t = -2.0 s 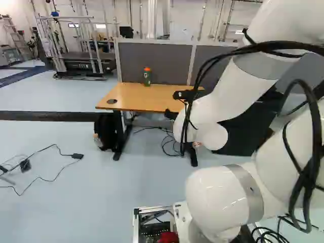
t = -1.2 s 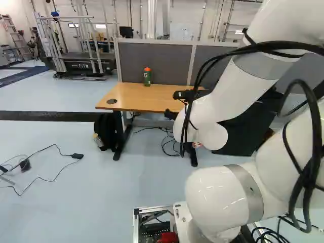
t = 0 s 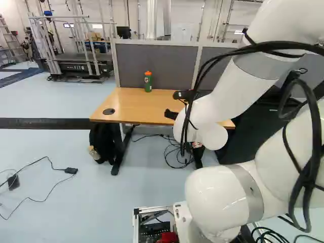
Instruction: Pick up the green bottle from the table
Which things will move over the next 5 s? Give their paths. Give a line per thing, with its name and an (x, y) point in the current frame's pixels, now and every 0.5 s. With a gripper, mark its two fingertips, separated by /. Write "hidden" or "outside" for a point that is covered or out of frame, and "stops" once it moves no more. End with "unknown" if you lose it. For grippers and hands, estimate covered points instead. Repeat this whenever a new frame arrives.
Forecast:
green bottle with orange cap: (148, 82) (152, 85) (155, 88) (159, 91) (164, 96) (165, 97) (165, 97) (165, 97) (165, 97) hidden hidden
robot's right gripper: (166, 111)/(188, 111) (166, 111)/(188, 111) (166, 111)/(188, 111) (166, 111)/(188, 111) (166, 111)/(188, 111) (163, 107)/(184, 107) (160, 104)/(179, 103) (157, 103)/(176, 102) (155, 100)/(173, 100) stops

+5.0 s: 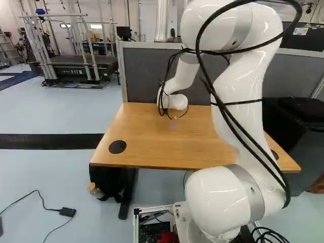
robot's right gripper: (157, 101)/(173, 101) (157, 100)/(173, 101) (161, 100)/(168, 100) (161, 99)/(169, 99) (162, 99)/(170, 99) (163, 99)/(171, 99) (163, 97)/(172, 97) (164, 95)/(173, 95) stops

